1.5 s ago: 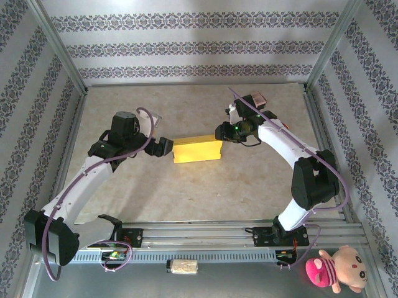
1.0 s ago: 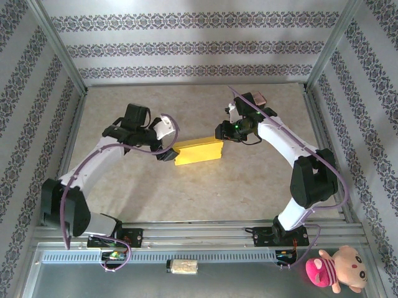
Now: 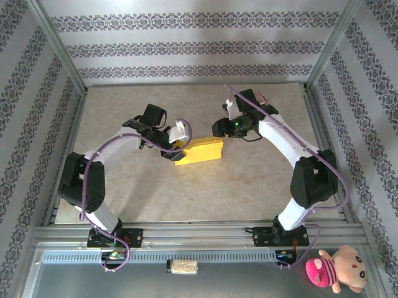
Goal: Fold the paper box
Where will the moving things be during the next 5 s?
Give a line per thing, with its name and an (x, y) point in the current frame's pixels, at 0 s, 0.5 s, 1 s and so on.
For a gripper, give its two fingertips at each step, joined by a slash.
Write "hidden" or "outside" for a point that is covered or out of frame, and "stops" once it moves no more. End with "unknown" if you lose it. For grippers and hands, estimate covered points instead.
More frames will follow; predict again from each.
robot's left gripper: (184, 143)/(186, 155) (184, 146)/(185, 156) (184, 147)/(185, 156) (184, 148)/(185, 156) (185, 143)/(187, 157) (161, 131)/(172, 154) (159, 131)/(167, 144) (164, 133)/(170, 140) (164, 137)/(169, 141) (166, 139)/(167, 139) (168, 136)/(168, 136)
robot's right gripper: (214, 133)/(225, 134) (214, 143)/(223, 124) (211, 154)/(210, 134) (214, 150)/(213, 137) (213, 148)/(212, 136) stops

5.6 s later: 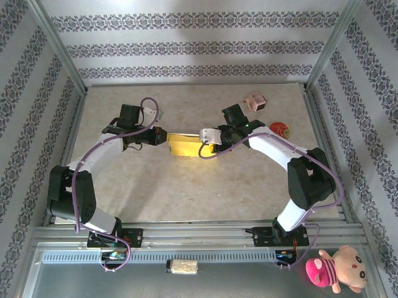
robot's left gripper: (168, 137)/(169, 137) (169, 138)/(170, 138) (170, 137)/(170, 138) (170, 136)/(170, 136) (171, 136)/(172, 136) (171, 136)/(172, 136) (167, 141)/(175, 145) (164, 131)/(171, 131) (163, 139)/(170, 133) (168, 142)/(171, 138) (171, 146)/(175, 140)
robot's right gripper: (211, 149)/(210, 138) (209, 151)/(209, 135) (204, 136)/(211, 119) (221, 118)/(233, 123) (217, 132)/(228, 142) (218, 136)/(226, 143) (219, 136)/(226, 142) (218, 135)/(225, 140) stops

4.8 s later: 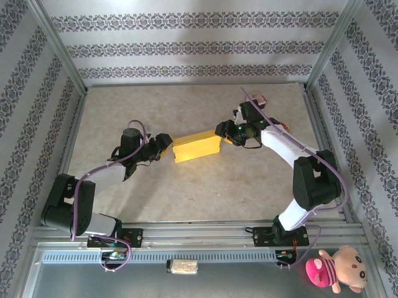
yellow paper box: (197, 146) (197, 146) (197, 147) (197, 147) (195, 155) (195, 161) (195, 158) (191, 121) (189, 116) stops
robot's left gripper: (169, 147)/(174, 140) (172, 147)/(174, 144) (172, 146)/(174, 144) (172, 146)/(174, 144) (170, 161)/(175, 158) (155, 177)/(167, 172) (172, 164)/(178, 161) (170, 126)/(175, 123) (162, 119)/(172, 114) (141, 99)/(155, 95) (119, 139)/(140, 140)
robot's right gripper: (216, 134)/(224, 139) (216, 134)/(224, 139) (216, 132)/(227, 138) (216, 135)/(224, 138) (217, 157)/(223, 158) (220, 178)/(233, 179) (209, 158)/(219, 161) (204, 121)/(212, 124) (198, 108)/(213, 114) (215, 83)/(236, 86) (251, 125)/(275, 126)

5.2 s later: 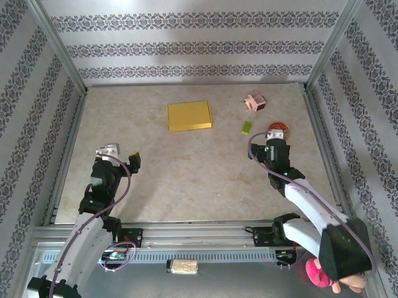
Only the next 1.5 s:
robot's left gripper: (111, 153)/(134, 152) (104, 157)/(128, 156) (110, 156)/(133, 155) (110, 144)/(131, 141)
robot's right gripper: (255, 144)/(277, 145) (252, 137)/(273, 136) (255, 138)/(275, 136) (258, 135)/(279, 135)

